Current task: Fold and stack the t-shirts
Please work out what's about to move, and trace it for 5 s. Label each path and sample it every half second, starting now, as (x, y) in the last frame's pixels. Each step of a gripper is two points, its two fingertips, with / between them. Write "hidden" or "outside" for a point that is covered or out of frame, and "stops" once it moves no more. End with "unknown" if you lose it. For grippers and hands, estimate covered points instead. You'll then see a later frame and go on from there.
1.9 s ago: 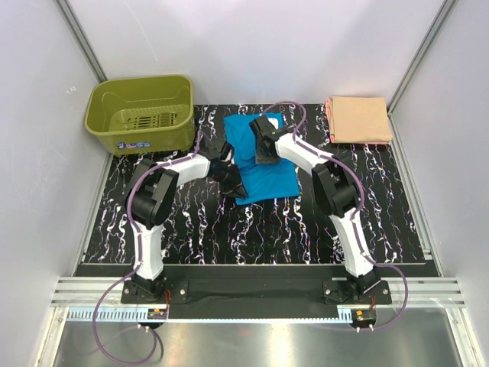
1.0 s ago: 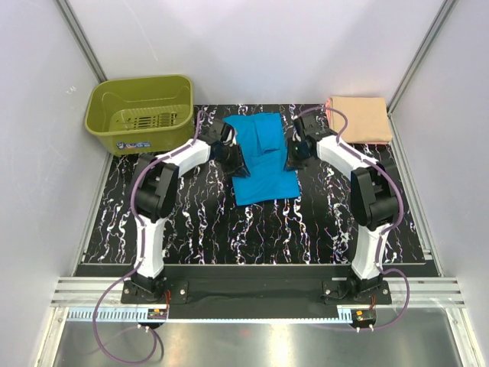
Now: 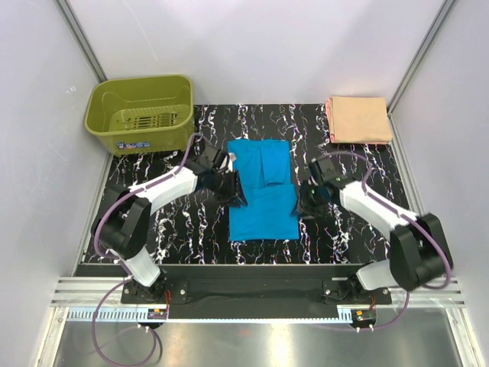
blue t-shirt: (262, 190) (262, 190) (262, 189) (262, 189) (262, 189) (262, 189) (262, 189) (262, 193) (262, 202) (261, 210) (263, 221)
robot's left gripper: (240, 206)/(247, 204) (243, 194)/(247, 192) (238, 192)/(245, 189) (217, 196)/(230, 194) (223, 236)/(234, 228) (226, 239)/(235, 230) (231, 235)/(233, 233) (232, 234)/(233, 233) (232, 234)/(232, 234) (231, 256)/(231, 256) (229, 267)/(229, 267)
robot's right gripper: (292, 214)/(297, 216) (290, 191)/(290, 191) (294, 192)/(295, 192) (293, 192)/(309, 199) (296, 229)/(306, 236) (295, 227)/(307, 235) (291, 229)/(300, 237) (290, 231)/(296, 237) (294, 234)/(294, 234) (295, 255)/(295, 255) (301, 269)/(301, 269)

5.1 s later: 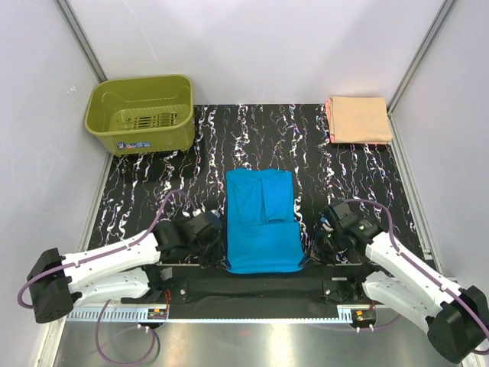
blue t-shirt: (263, 222) (261, 211) (259, 199) (260, 192) (260, 187) (260, 186) (261, 186) (261, 186) (263, 184) (265, 182) (266, 181)
robot's left gripper: (229, 266)/(229, 266) (228, 227)/(228, 227) (227, 191)/(227, 191) (229, 172)/(229, 172) (221, 153)/(229, 150) (222, 149)/(234, 146) (226, 163)/(237, 161) (231, 159)/(234, 158) (229, 155)/(229, 155) (227, 146)/(236, 145) (273, 179)/(285, 189)
robot's right gripper: (301, 266)/(301, 266) (296, 225)/(296, 225) (292, 195)/(292, 195) (289, 175)/(289, 175) (286, 148)/(291, 152) (290, 151)/(299, 159) (287, 158)/(297, 163) (286, 162)/(288, 163) (290, 160)/(290, 160) (288, 147)/(300, 152) (302, 168)/(318, 176)

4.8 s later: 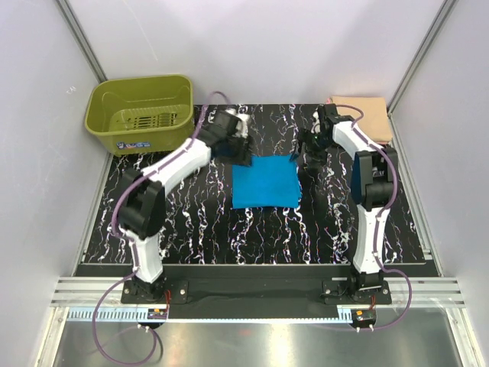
blue t-shirt: (266, 181) (266, 181) (266, 181) (265, 181) (266, 183) (268, 185) (268, 186) (277, 182) (303, 172) (329, 157) (350, 131)
robot's left gripper: (238, 163)/(252, 165) (285, 203)/(291, 216) (288, 197)/(292, 209) (292, 200)/(292, 200) (286, 185)/(286, 185) (283, 186)/(283, 186) (283, 185)/(283, 185) (281, 185)/(282, 187) (236, 172)/(252, 181) (230, 194)/(245, 201) (232, 197)/(246, 205)
robot's right gripper: (292, 161)/(308, 167) (326, 166)/(342, 179) (325, 174)/(340, 187) (321, 172)/(336, 187) (305, 162)/(317, 178) (290, 161)/(301, 177) (292, 172)/(302, 184) (289, 175)/(289, 175) (308, 163)/(308, 163) (343, 124)/(343, 124) (358, 103)/(358, 103)

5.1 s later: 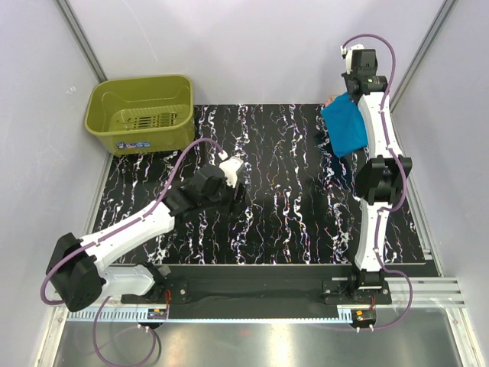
blue t-shirt: (352, 125) (355, 113) (350, 106) (341, 111) (342, 101) (342, 103) (344, 103) (343, 105) (346, 109) (353, 111) (355, 112)
robot's right gripper: (361, 94)/(361, 94) (363, 82)/(363, 82) (362, 76)/(362, 76) (347, 83)/(347, 83) (350, 76)/(350, 76) (350, 77)/(350, 77) (354, 77)/(354, 77) (354, 79)/(354, 79) (356, 83)/(356, 83) (362, 83)/(362, 83) (368, 84)/(368, 84)

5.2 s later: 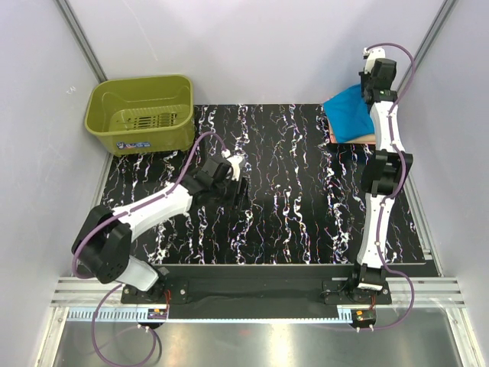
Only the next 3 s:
robot's left gripper: (235, 203)/(249, 207) (237, 202)/(251, 205) (240, 199)/(254, 202) (238, 201)/(252, 203) (231, 199)/(246, 200) (223, 214)/(234, 211) (209, 205)/(200, 203)
robot's right gripper: (370, 87)/(370, 87) (376, 93)/(376, 93) (381, 97)/(381, 97) (380, 98)/(394, 98) (386, 70)/(412, 78) (316, 152)/(325, 168) (309, 211)/(310, 228)

